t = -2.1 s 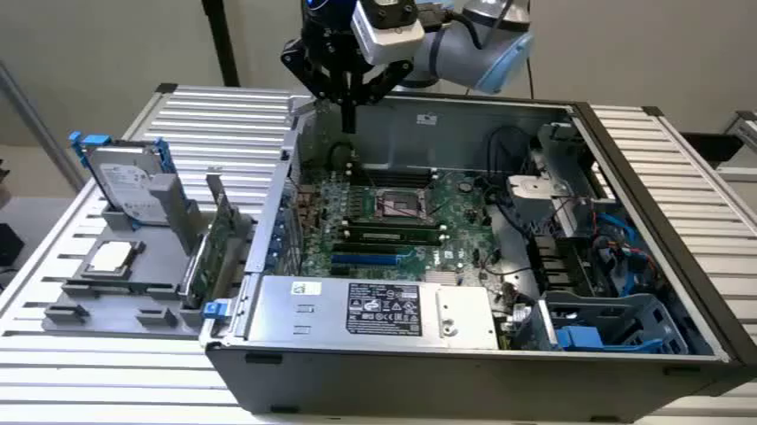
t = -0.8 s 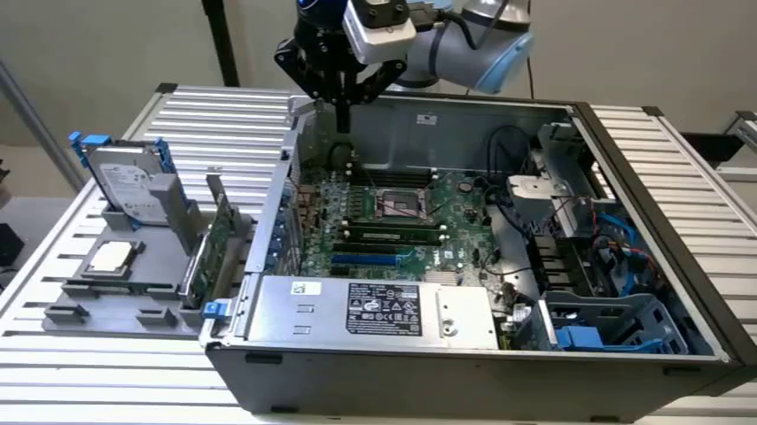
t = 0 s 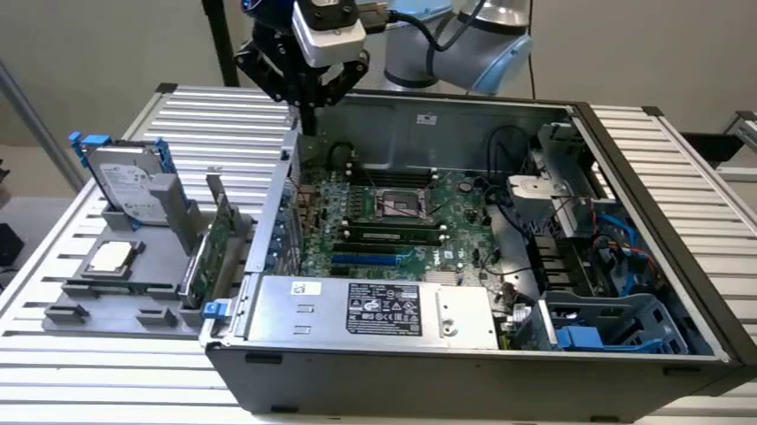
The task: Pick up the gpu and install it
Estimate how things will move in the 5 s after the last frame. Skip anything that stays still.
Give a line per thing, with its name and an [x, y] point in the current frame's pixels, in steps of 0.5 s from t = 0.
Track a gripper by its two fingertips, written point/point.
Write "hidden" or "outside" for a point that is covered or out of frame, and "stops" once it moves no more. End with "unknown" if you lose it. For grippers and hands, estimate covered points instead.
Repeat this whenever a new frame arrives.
gripper: [311, 131]/[311, 131] [290, 134]/[290, 134] [267, 138]/[267, 138] [245, 142]/[245, 142] [227, 147]/[227, 147] [210, 152]/[210, 152] [192, 158]/[192, 158] [174, 164]/[174, 164] [173, 164]/[173, 164] [173, 164]/[173, 164] [191, 161]/[150, 158]

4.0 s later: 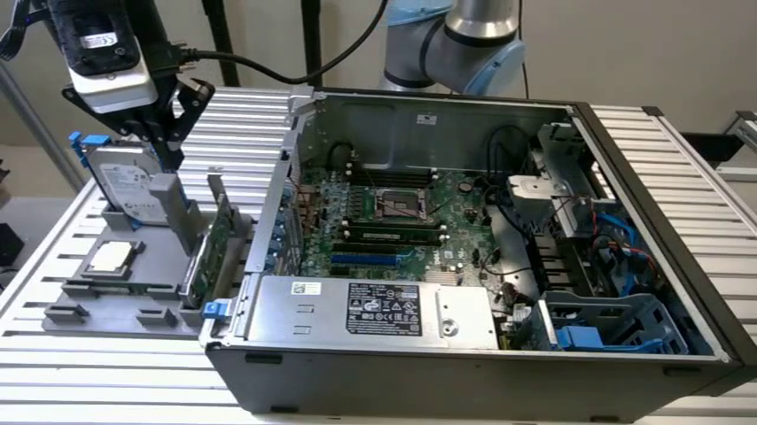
gripper: [173, 164]/[173, 164] [173, 164]/[173, 164] [191, 161]/[150, 158] [210, 158]/[127, 152] [210, 159]/[127, 154] [212, 166]/[130, 160] [213, 173]/[133, 167] [215, 179]/[136, 174] [216, 185]/[138, 180] [217, 191]/[140, 186] [218, 198]/[142, 192]

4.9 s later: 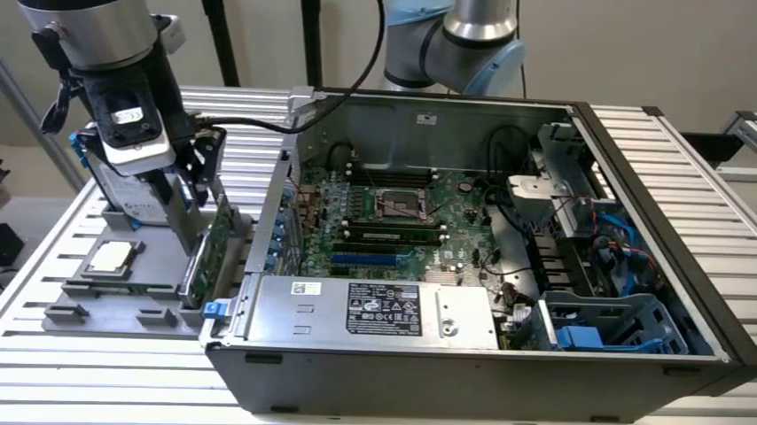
gripper: [218, 196]/[142, 191] [218, 202]/[144, 197] [219, 208]/[146, 203] [220, 214]/[148, 209] [221, 220]/[150, 214] [223, 225]/[152, 220] [224, 231]/[154, 226] [226, 237]/[157, 232] [230, 242]/[162, 238] stops

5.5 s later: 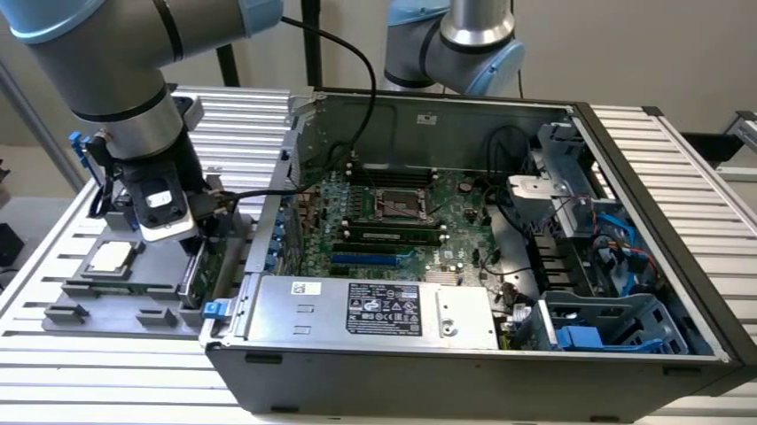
gripper: [231, 246]/[165, 241] [232, 245]/[166, 241] [234, 245]/[168, 241] [234, 245]/[168, 240] [234, 245]/[168, 240] [204, 248]/[204, 248] stops

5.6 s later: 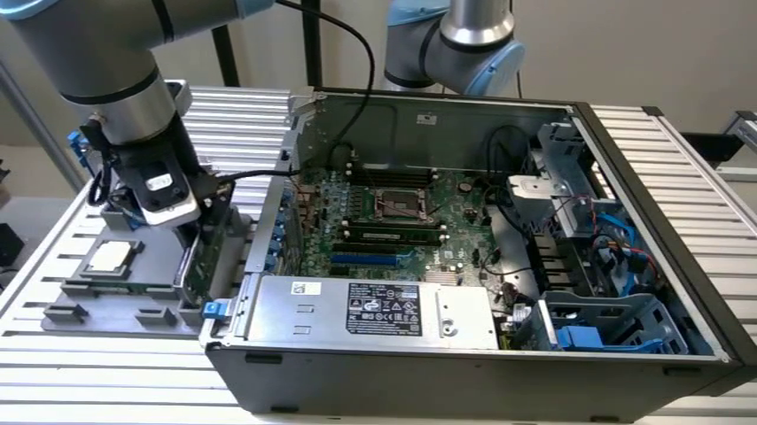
green graphics card: [203, 242] [197, 230] [193, 219] [191, 209] [189, 199] [187, 189] [198, 179] [212, 169] [226, 159] [247, 158] [271, 159]
gripper: [198, 240]/[198, 240] [193, 228]/[193, 228] [188, 215]/[188, 215] [183, 202]/[183, 202] [178, 189]/[178, 189] [182, 176]/[182, 176] [193, 164]/[193, 164] [208, 150]/[208, 150] [225, 134]/[225, 134] [247, 125]/[247, 125] [274, 126]/[274, 126]

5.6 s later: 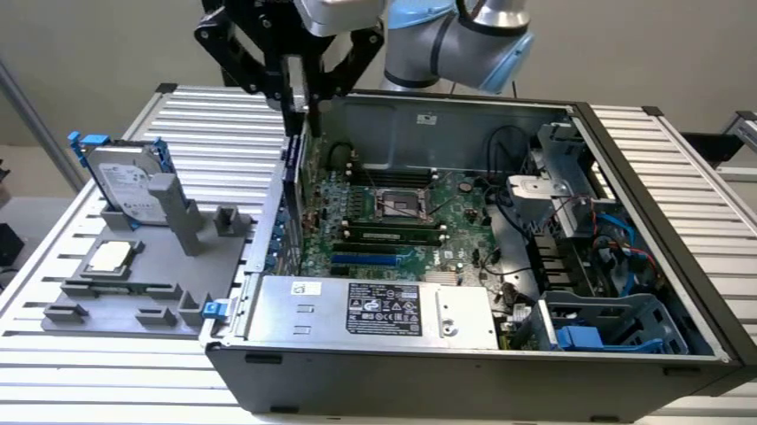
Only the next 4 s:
green graphics card: [299, 161] [326, 162] [352, 164] [379, 166] [400, 168] [404, 170] stops
gripper: [306, 131]/[306, 131] [332, 139]/[332, 139] [357, 145]/[357, 145] [381, 148]/[381, 148] [401, 149]/[401, 149] stops

